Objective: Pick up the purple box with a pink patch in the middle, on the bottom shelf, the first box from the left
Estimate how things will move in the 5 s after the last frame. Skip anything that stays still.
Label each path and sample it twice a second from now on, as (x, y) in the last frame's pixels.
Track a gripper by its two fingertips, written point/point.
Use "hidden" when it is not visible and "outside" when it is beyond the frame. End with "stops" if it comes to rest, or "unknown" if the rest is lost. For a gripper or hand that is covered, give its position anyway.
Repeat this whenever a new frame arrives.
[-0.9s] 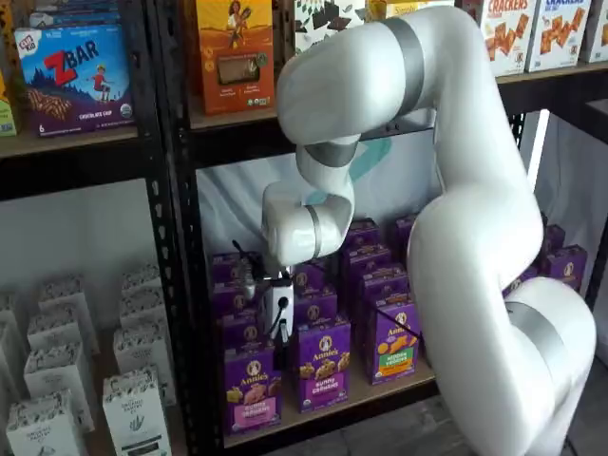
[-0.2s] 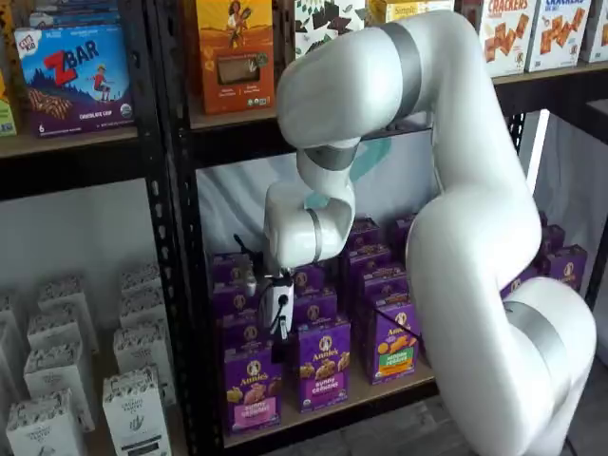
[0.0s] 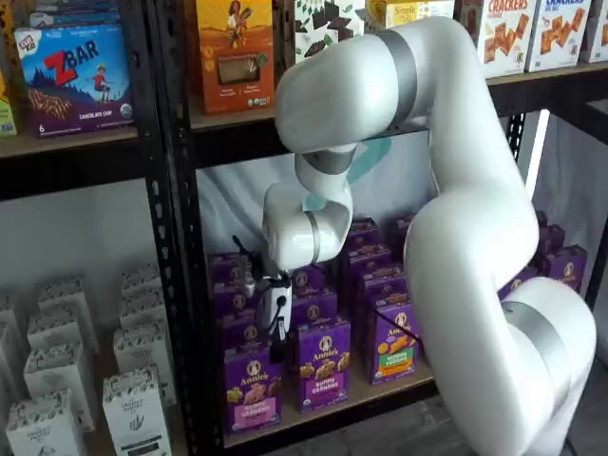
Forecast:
purple box with pink label: (253, 389) (253, 389) (253, 389) (253, 389) (253, 389) (253, 389) (253, 389) (253, 389) (254, 390) (257, 391) (264, 395)
white gripper with black fingers: (276, 362)/(269, 337) (274, 367)/(266, 342) (272, 376)/(264, 351) (270, 384)/(263, 359) (269, 387)/(263, 364) (269, 385)/(264, 367) (270, 383)/(266, 371) (270, 381)/(267, 371) (271, 380)/(267, 370) (274, 380)/(270, 370) (281, 381)/(277, 371)

